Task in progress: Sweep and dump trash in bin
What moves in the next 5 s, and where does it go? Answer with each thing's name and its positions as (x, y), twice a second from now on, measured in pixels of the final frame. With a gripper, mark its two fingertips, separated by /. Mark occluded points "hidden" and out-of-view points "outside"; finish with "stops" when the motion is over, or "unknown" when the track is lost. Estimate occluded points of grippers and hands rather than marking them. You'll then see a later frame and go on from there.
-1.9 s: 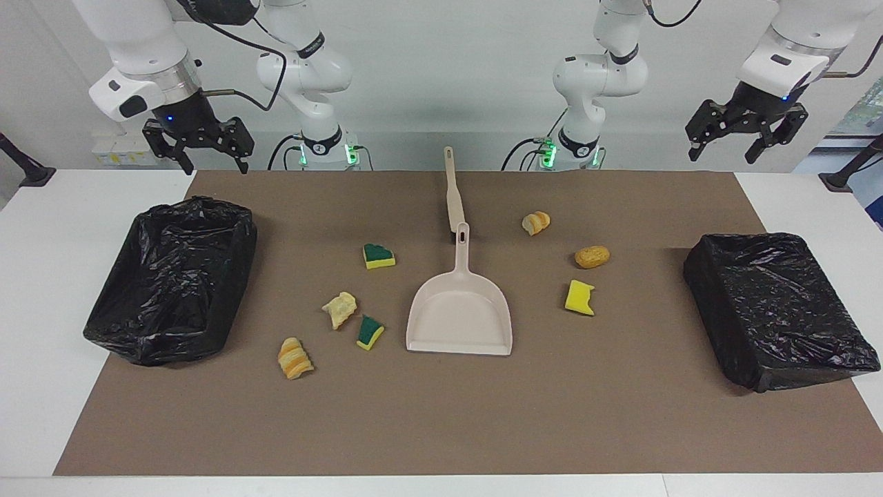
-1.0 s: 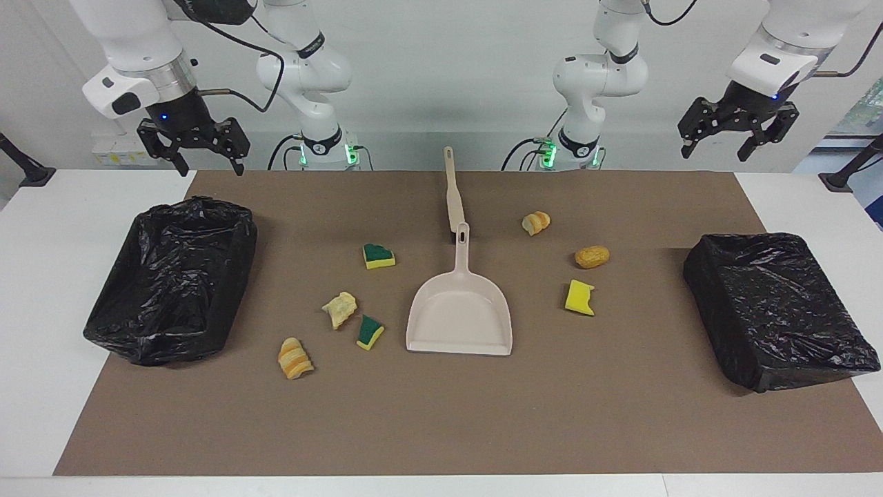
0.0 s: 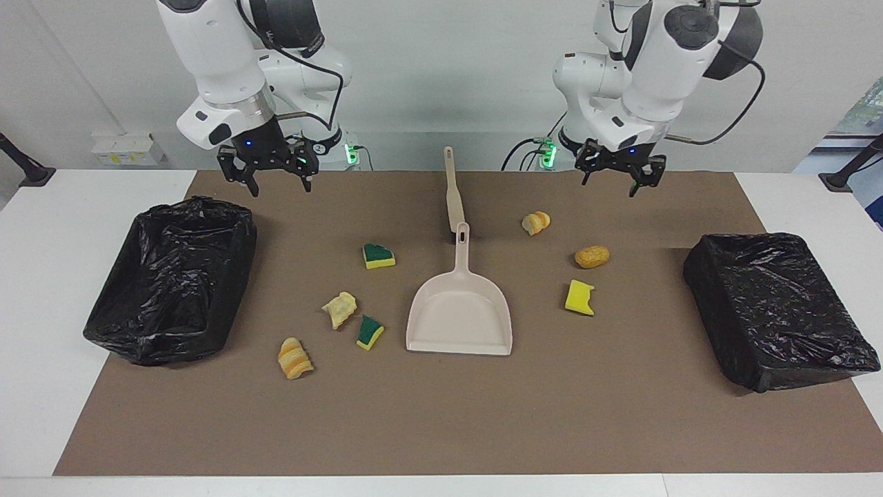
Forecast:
beige hand brush: (454, 195) (454, 195) (454, 195) (454, 195) (455, 198) (487, 208) (564, 239) (633, 289) (628, 318) (602, 282) (595, 245)
yellow sponge piece: (579, 297) (579, 297) (579, 297) (579, 297) (579, 297) (579, 297) (579, 297) (579, 297) (579, 297) (563, 280) (542, 265)
robot's left gripper: (588, 183)/(631, 193) (499, 181)/(536, 190) (443, 171)/(475, 175) (438, 175)/(467, 178) (452, 179)/(461, 180) (486, 181)/(495, 182) (561, 208)/(571, 209) (636, 255)/(647, 258) (645, 291)/(655, 297) (624, 254)/(632, 262) (614, 214)/(623, 220)
robot's right gripper: (258, 193)/(306, 189) (317, 222)/(363, 221) (361, 248)/(403, 249) (373, 251)/(415, 252) (371, 247)/(412, 248) (383, 243)/(423, 244) (421, 240)/(459, 242) (444, 241)/(481, 246) (452, 249)/(469, 252) (440, 253)/(453, 253) (408, 249)/(420, 243)

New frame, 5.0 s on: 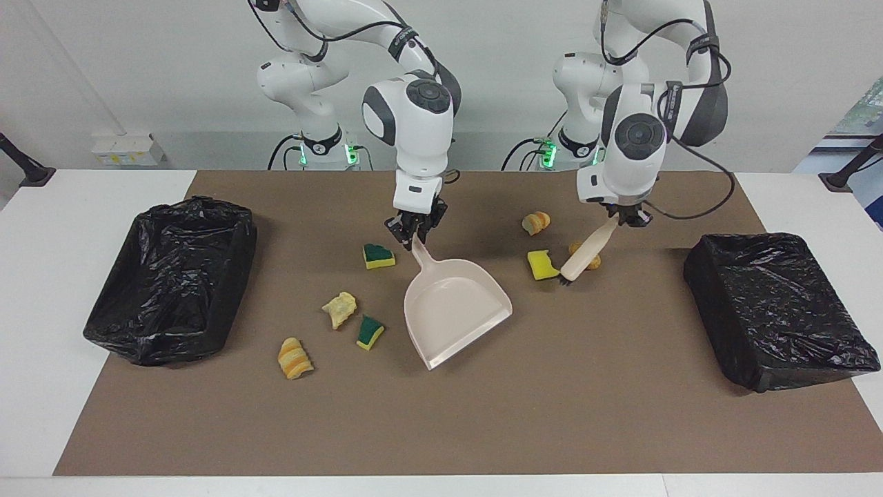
beige dustpan: (454, 304) (459, 277) (456, 264) (452, 259) (451, 258) (453, 260) (453, 259) (453, 257) (453, 257) (449, 258) (441, 257)
beige hand brush: (593, 246) (626, 226) (598, 236) (547, 242) (496, 230) (514, 209) (539, 192) (551, 193) (529, 219) (489, 234) (470, 224)
small croissant piece: (535, 222) (535, 222) (535, 222) (535, 222) (535, 222) (535, 222) (535, 222) (535, 222) (511, 232) (470, 243) (442, 242)
brown oval bread roll: (585, 255) (584, 253) (575, 254) (532, 255) (472, 249) (474, 250) (473, 250) (472, 248) (473, 248) (457, 253) (434, 258)
yellow sponge piece: (542, 265) (542, 265) (540, 266) (522, 272) (481, 282) (481, 283) (480, 281) (479, 279) (479, 278) (468, 276) (451, 273)
robot's left gripper: (613, 217)/(622, 223) (622, 194)/(632, 194) (582, 206)/(591, 203) (532, 219)/(540, 217) (484, 206)/(493, 205) (490, 188)/(499, 187) (519, 162)/(527, 158) (532, 168)/(539, 163) (512, 202)/(519, 197) (465, 214)/(474, 212) (456, 200)/(465, 199)
robot's right gripper: (409, 249)/(420, 243) (409, 251)/(414, 241) (408, 255)/(408, 245) (405, 252)/(404, 241) (405, 251)/(404, 241) (404, 255)/(404, 245) (404, 254)/(404, 244) (404, 253)/(404, 243) (404, 252)/(405, 242) (404, 252)/(405, 242) (390, 253)/(390, 243)

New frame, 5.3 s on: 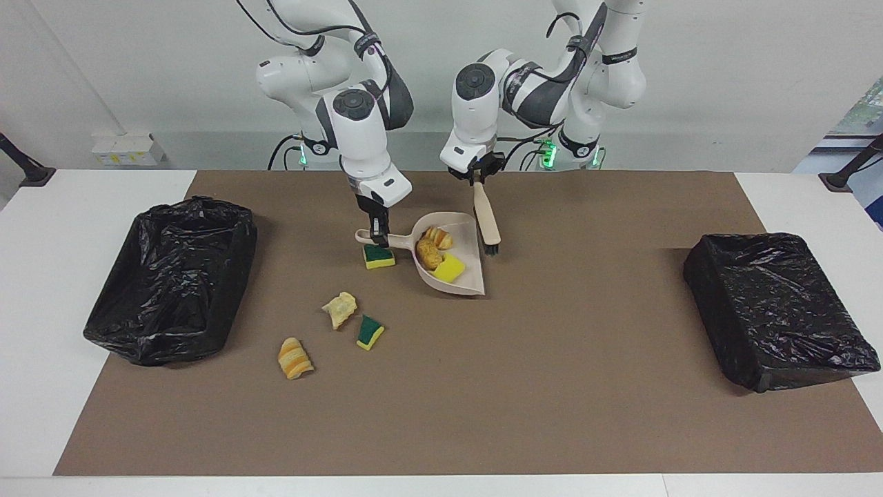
beige dustpan: (436, 251) (404, 245) (341, 251) (243, 254) (172, 236) (143, 238) (123, 234) (141, 229) (216, 256) (315, 290) (396, 298)
beige hand brush: (484, 210) (485, 184) (473, 175) (467, 175) (465, 175) stops
small croissant piece: (437, 237) (408, 231) (351, 235) (256, 238) (195, 226) (195, 242) (202, 252) (221, 247) hidden (221, 247) (221, 247)
brown oval bread roll: (429, 254) (397, 248) (335, 252) (233, 254) (167, 238) (169, 251) (176, 262) (189, 264) hidden (189, 264) (189, 264)
yellow sponge piece: (448, 269) (418, 264) (354, 273) (248, 278) (183, 262) (182, 277) (179, 290) stops
robot's left gripper: (473, 181)/(482, 179) (477, 158)/(485, 157) (460, 155)/(468, 154) (459, 156)/(468, 156) (455, 156)/(473, 155) (467, 171)/(500, 171) (552, 187)/(594, 192) (629, 152)/(679, 156) (644, 163)/(695, 167) (664, 161)/(713, 165) (669, 157)/(718, 160)
robot's right gripper: (385, 246)/(385, 236) (346, 241)/(347, 230) (266, 245)/(271, 233) (170, 242)/(177, 230) (84, 218)/(92, 206) (46, 211)/(54, 198) (21, 193)/(30, 180) (72, 195)/(83, 184) (170, 216)/(184, 206) (275, 227)/(290, 221) (380, 236)/(395, 234)

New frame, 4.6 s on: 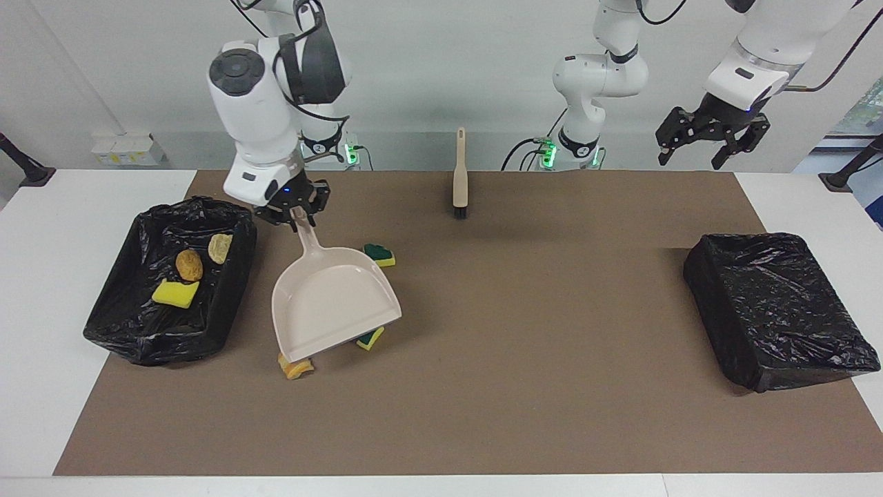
beige dustpan: (333, 294) (413, 299) (459, 299) (477, 299) (479, 300) (479, 300) (479, 300) (479, 300) (479, 300) (479, 300) (486, 304)
beige hand brush: (459, 175) (459, 175) (459, 175) (459, 175) (459, 175) (459, 175) (459, 175) (459, 175) (459, 175) (447, 176) (405, 191)
robot's left gripper: (666, 162)/(716, 165) (669, 157)/(719, 160) (668, 157)/(717, 160) (669, 157)/(719, 160) (669, 157)/(719, 160) (668, 157)/(718, 160) (613, 181)/(662, 186) (512, 237)/(552, 239) (461, 255)/(497, 256) (465, 261)/(493, 261) (482, 267)/(495, 267)
robot's right gripper: (300, 229)/(315, 225) (397, 238)/(412, 236) (464, 243)/(477, 243) (457, 239)/(488, 239) (439, 191)/(475, 192) (439, 163)/(472, 163) (441, 156)/(471, 157) (450, 156)/(469, 157) (454, 156)/(463, 156) (444, 156)/(452, 157) (400, 168)/(409, 168)

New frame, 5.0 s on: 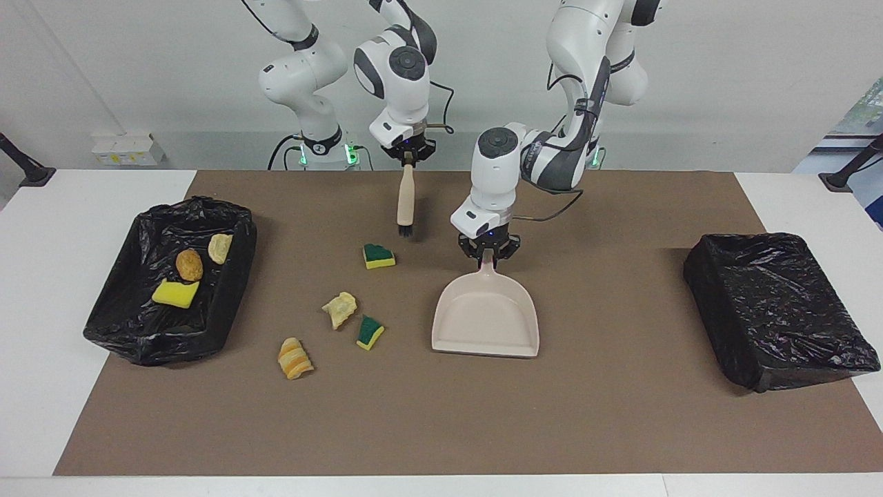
beige dustpan: (486, 304) (495, 306) (499, 294) (495, 282) (490, 268) (486, 254) (486, 247) (487, 247) (488, 247) (501, 250) (520, 248)
beige hand brush: (406, 191) (384, 209) (338, 253) (287, 315) (269, 349) (312, 324) (349, 298) (430, 243) (454, 232) (437, 217) (398, 234)
green and yellow sponge piece: (378, 255) (378, 255) (378, 255) (378, 255) (378, 255) (378, 255) (378, 255) (433, 220) (440, 214) (462, 214) (461, 213)
green and yellow sponge piece: (370, 331) (370, 331) (370, 331) (370, 331) (370, 331) (377, 327) (390, 320) (454, 287) (455, 283) (455, 265) (411, 288)
pale pastry piece: (339, 308) (339, 308) (339, 308) (339, 308) (339, 308) (353, 294) (368, 280) (441, 233) (460, 220) (462, 223) (460, 231)
striped croissant piece: (294, 358) (294, 358) (294, 358) (294, 358) (294, 358) (333, 331) (368, 309) (452, 254) (479, 246) (490, 253) (510, 251)
robot's left gripper: (481, 267)/(494, 267) (531, 263)/(542, 269) (539, 260)/(545, 270) (530, 250)/(536, 260) (519, 231)/(526, 240) (520, 221)/(526, 229) (521, 218)/(528, 226) (521, 218)/(528, 226) (523, 219)/(530, 228) (534, 220)/(541, 228) (555, 213)/(563, 221)
robot's right gripper: (402, 166)/(411, 167) (362, 193)/(372, 193) (303, 239)/(315, 238) (253, 304)/(265, 303) (265, 309)/(276, 307) (324, 276)/(334, 275) (380, 251)/(389, 250) (414, 219)/(422, 216) (440, 203)/(449, 200) (425, 185)/(433, 181) (385, 204)/(394, 201)

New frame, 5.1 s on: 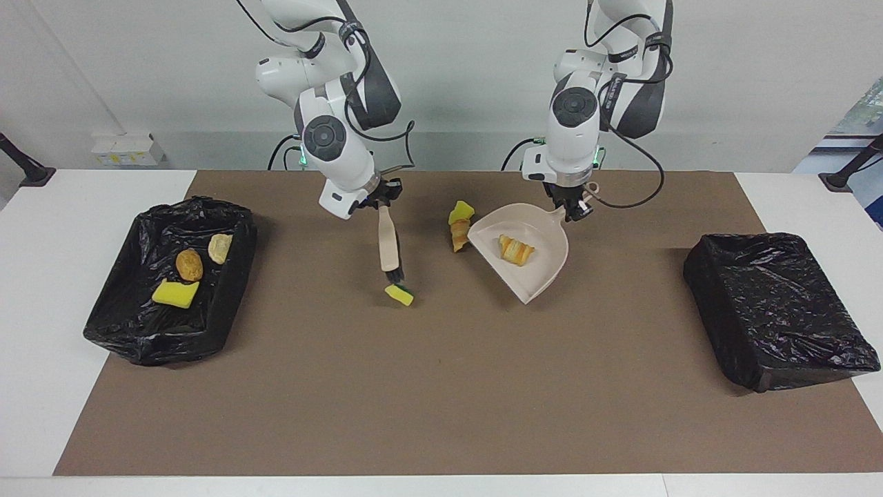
beige dustpan: (524, 247) (530, 212) (502, 194) (484, 211) (474, 239) (466, 252) (467, 253) (471, 253) (481, 261) (489, 260) (596, 257)
beige hand brush: (388, 239) (385, 243) (434, 219) (419, 231) (391, 256) (390, 276) (403, 274) (430, 254) (422, 242) (397, 250) (403, 240)
green and yellow sponge piece: (461, 213) (462, 214) (462, 214) (445, 232) (425, 260) (416, 265) (420, 258) (438, 238) (451, 240) (459, 238) (561, 234)
green and yellow sponge piece: (399, 294) (376, 298) (399, 289) (400, 289) (401, 288) (405, 287) (415, 280) (449, 262) (466, 266) (474, 265) (585, 260)
pale pastry piece: (459, 233) (466, 236) (466, 236) (460, 252) (447, 275) (431, 285) (443, 279) (468, 273) (482, 283) (490, 283) (606, 280)
striped croissant piece: (515, 250) (521, 218) (494, 201) (476, 218) (465, 246) (454, 256) (453, 255) (469, 244) (484, 254) (491, 252) (594, 246)
robot's left gripper: (564, 209)/(573, 217) (561, 173)/(570, 180) (531, 157)/(538, 163) (509, 174)/(518, 181) (498, 213)/(507, 219) (498, 226)/(505, 234) (508, 233)/(512, 243) (508, 233)/(512, 243) (518, 245)/(522, 255) (547, 241)/(551, 251) (649, 232)/(658, 242)
robot's right gripper: (373, 208)/(383, 206) (377, 210)/(387, 208) (425, 189)/(433, 186) (405, 201)/(414, 198) (368, 232)/(378, 229) (359, 254)/(368, 251) (398, 238)/(406, 234) (421, 220)/(429, 216) (403, 212)/(412, 208) (365, 222)/(374, 219) (381, 212)/(391, 210)

